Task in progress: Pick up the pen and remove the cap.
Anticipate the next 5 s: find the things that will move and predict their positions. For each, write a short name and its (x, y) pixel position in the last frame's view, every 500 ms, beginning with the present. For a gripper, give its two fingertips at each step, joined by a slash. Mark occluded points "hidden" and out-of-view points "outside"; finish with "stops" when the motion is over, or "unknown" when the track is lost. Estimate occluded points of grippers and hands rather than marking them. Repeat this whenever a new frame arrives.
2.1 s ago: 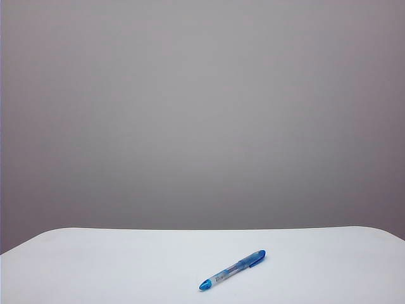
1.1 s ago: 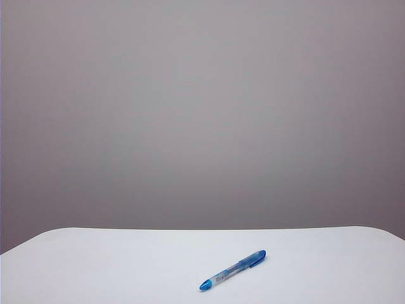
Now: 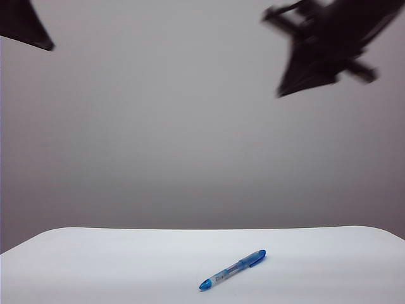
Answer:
blue pen: (232, 270) (232, 270) (232, 270) (232, 270) (232, 270) (234, 271) (246, 274) (263, 275) (263, 275) (263, 274) (258, 248)
clear pen cap with blue clip: (252, 260) (252, 260) (252, 260) (252, 260) (252, 260) (252, 260) (249, 260) (244, 260) (244, 260) (244, 259) (240, 233)
robot's left gripper: (50, 50)/(50, 50) (48, 63)/(48, 63) (43, 72)/(44, 72) (39, 78)/(39, 78) (39, 78)/(39, 78) (39, 78)/(39, 78) (35, 83)/(36, 83) (35, 82)/(36, 82) (35, 83)/(36, 83) (35, 85)/(35, 85) (35, 87)/(38, 87)
robot's right gripper: (275, 92)/(275, 92) (254, 150)/(255, 150) (221, 205)/(273, 230) (213, 233)/(261, 262) (215, 249)/(265, 276) (219, 257)/(269, 282) (238, 273)/(295, 294) (248, 275)/(310, 281) (250, 278)/(303, 269) (263, 282)/(290, 276) (268, 276)/(271, 275)

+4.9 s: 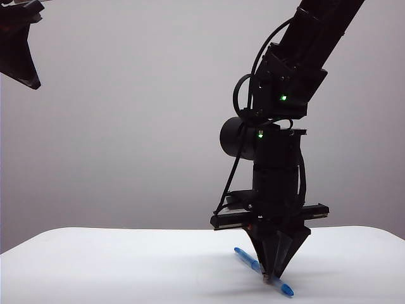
blue pen: (264, 272) (230, 131) (207, 19) hidden hidden hidden hidden hidden hidden hidden hidden
clear pen cap with blue clip: (245, 257) (215, 117) hidden hidden hidden hidden hidden hidden hidden hidden hidden
robot's left gripper: (35, 87)/(36, 87) (58, 62)/(79, 55) outside outside outside outside outside outside outside outside outside
robot's right gripper: (268, 276)/(271, 276) (239, 168)/(242, 168) outside outside outside outside outside outside outside outside outside

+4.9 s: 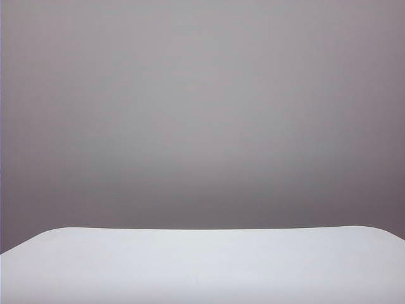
blue pen: hidden hidden (175, 1) (226, 75) (271, 174) (299, 235) (302, 255) (296, 277) (292, 289) stops
clear pen cap with blue clip: hidden hidden hidden (82, 60) (112, 136) (108, 216) (99, 248) (109, 268) (118, 275) stops
robot's left gripper: outside outside outside outside (129, 127)/(133, 125) (118, 238)/(122, 238) (110, 258)/(114, 258) (105, 262)/(123, 262) (116, 222)/(134, 220) (79, 118)/(96, 117) outside
robot's right gripper: outside outside outside (207, 68)/(209, 69) (264, 187)/(267, 187) (296, 249)/(299, 248) (299, 269)/(301, 268) (288, 280)/(314, 274) (289, 262)/(315, 258) (279, 117)/(306, 124) outside

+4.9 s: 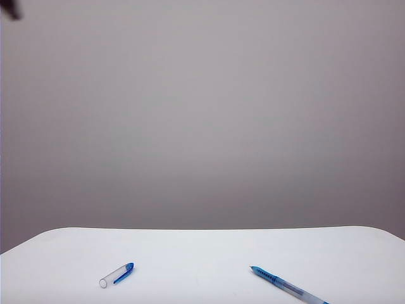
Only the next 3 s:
robot's left gripper: outside/(19, 20) outside outside outside outside outside outside

